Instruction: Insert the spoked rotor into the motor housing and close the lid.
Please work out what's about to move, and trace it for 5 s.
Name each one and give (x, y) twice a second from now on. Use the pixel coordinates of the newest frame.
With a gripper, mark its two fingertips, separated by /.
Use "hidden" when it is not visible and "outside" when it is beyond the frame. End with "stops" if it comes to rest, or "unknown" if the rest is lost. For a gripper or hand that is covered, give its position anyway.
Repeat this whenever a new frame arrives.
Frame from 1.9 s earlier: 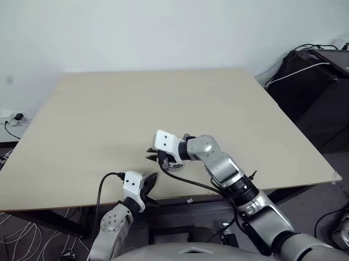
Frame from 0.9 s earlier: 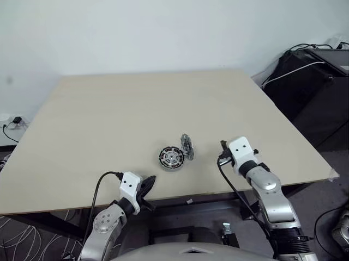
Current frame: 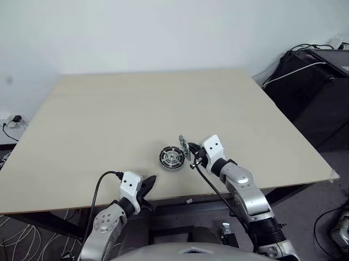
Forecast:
left gripper: (156, 176)/(155, 209) (154, 175)/(154, 208) (154, 175)/(154, 208) (154, 175)/(154, 208) (153, 175)/(154, 208) (152, 175)/(153, 208) (152, 176)/(153, 208) (152, 176)/(153, 209) (152, 176)/(153, 209) (151, 163)/(152, 192) (155, 143)/(154, 164)
right gripper: (187, 145)/(189, 142) (170, 151)/(172, 149) (168, 156)/(174, 149) (165, 160)/(174, 146) (164, 163)/(172, 145) (165, 164)/(172, 147) (164, 162)/(172, 147) stops

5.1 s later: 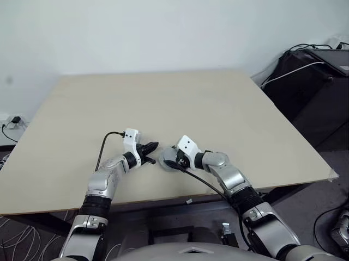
left gripper: (159, 142)/(155, 163) (165, 153)/(158, 169) (165, 153)/(159, 169) (166, 153)/(160, 169) (166, 153)/(160, 169) (165, 153)/(159, 170) (165, 153)/(159, 170) (163, 153)/(158, 171) (162, 153)/(157, 171) (161, 154)/(156, 172) (155, 155)/(152, 167)
right gripper: (164, 161)/(172, 147) (165, 161)/(173, 147) (165, 153)/(177, 138) (180, 159)/(194, 157) (180, 154)/(186, 160) (178, 154)/(183, 162) (174, 154)/(180, 163) (174, 153)/(179, 162) (173, 157)/(178, 165) (172, 159)/(176, 167) (174, 157)/(179, 166)

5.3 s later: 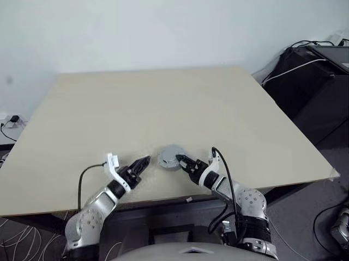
gray motor housing with hinged lid: (171, 157) (167, 156) (161, 157) (157, 159) (156, 160) (152, 159) (140, 154) (123, 143) (122, 138) (126, 132) (126, 134)
left gripper: (150, 156)/(148, 163) (152, 159)/(151, 167) (151, 157)/(151, 169) (151, 156)/(151, 170) (151, 156)/(150, 171) (147, 155)/(146, 168) (134, 151)/(134, 161) (117, 140)/(118, 149) (118, 133)/(118, 142) (123, 126)/(124, 136) (125, 128)/(126, 138)
right gripper: (176, 156)/(181, 164) (171, 153)/(176, 163) (165, 154)/(171, 164) (162, 156)/(168, 167) (161, 158)/(168, 169) (165, 154)/(170, 164) (172, 152)/(178, 155) (179, 166)/(195, 153) (183, 171)/(200, 155) stops

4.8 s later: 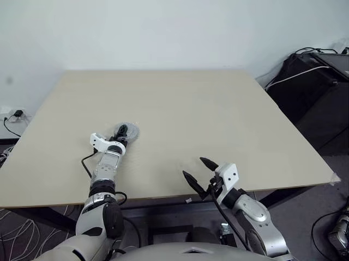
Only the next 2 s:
left gripper: (125, 125)/(125, 136) (124, 134)/(127, 140) (123, 143)/(129, 147) (121, 148)/(135, 153) (119, 154)/(140, 160)
right gripper: (183, 171)/(200, 157) (182, 171)/(199, 158) (184, 170)/(201, 158) (189, 170)/(208, 160) (195, 170)/(215, 162)

